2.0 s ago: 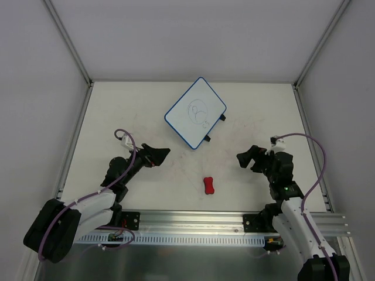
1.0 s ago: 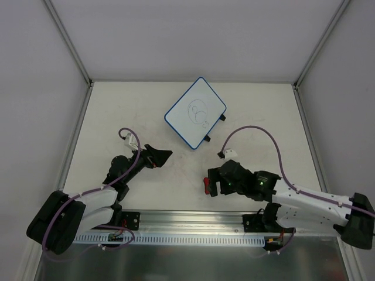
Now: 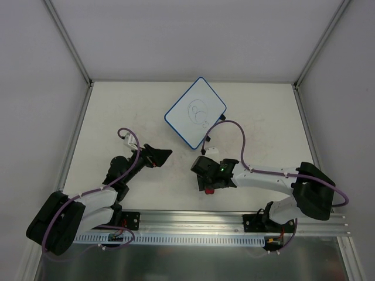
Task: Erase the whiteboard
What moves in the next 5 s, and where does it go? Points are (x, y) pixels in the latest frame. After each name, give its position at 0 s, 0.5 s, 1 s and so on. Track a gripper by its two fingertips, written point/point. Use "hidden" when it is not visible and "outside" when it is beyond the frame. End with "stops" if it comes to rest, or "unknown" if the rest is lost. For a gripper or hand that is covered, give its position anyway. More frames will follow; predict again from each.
red bone-shaped eraser: (209, 186) (209, 186) (208, 186) (208, 186) (204, 161) (204, 122) (198, 114) (195, 113) (193, 115) (190, 113) (188, 111)
left gripper: (173, 150)/(166, 156) (173, 150)/(166, 156) (173, 150)/(166, 156) (172, 150)/(166, 155) (173, 144)/(168, 149) (178, 129)/(172, 135) (178, 124)/(173, 129) stops
right gripper: (200, 191)/(216, 188) (201, 188)/(216, 186) (203, 187)/(215, 185) (204, 187)/(213, 186) (200, 166)/(209, 164) (202, 125)/(209, 122) (196, 117)/(202, 114) (193, 116)/(200, 112) (191, 117)/(197, 114) (188, 115)/(194, 112) (186, 114)/(192, 110)

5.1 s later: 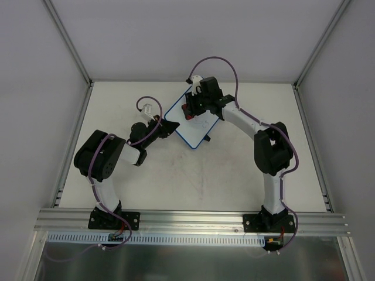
red bone-shaped eraser: (187, 111) (201, 99) (198, 107) (193, 115) (195, 114) (209, 109) (204, 119) (195, 127) (203, 125) (217, 125) (219, 149)
right gripper: (185, 114)/(192, 110) (198, 101)/(205, 99) (196, 109)/(202, 106) (191, 117)/(197, 114) (193, 115)/(199, 113) (207, 108)/(213, 108) (201, 120)/(207, 118) (192, 128)/(199, 126) (200, 125)/(207, 124) (214, 124)/(221, 125) (216, 149)/(224, 148)

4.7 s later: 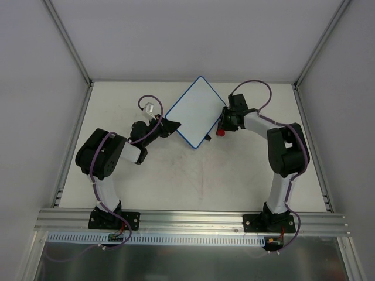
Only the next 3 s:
red bone-shaped eraser: (221, 128) (218, 162) (216, 177) stops
left gripper: (181, 123)/(175, 127) (181, 123)/(175, 127) (182, 124)/(176, 128) (184, 125)/(177, 130) (179, 132)/(172, 137) (163, 134)/(157, 141) (152, 145)/(147, 156)
right gripper: (218, 127)/(225, 128) (215, 162)/(223, 161) (211, 179)/(222, 176) (210, 178)/(224, 175) (224, 174)/(237, 174) (241, 174)/(253, 176) (247, 174)/(259, 179)

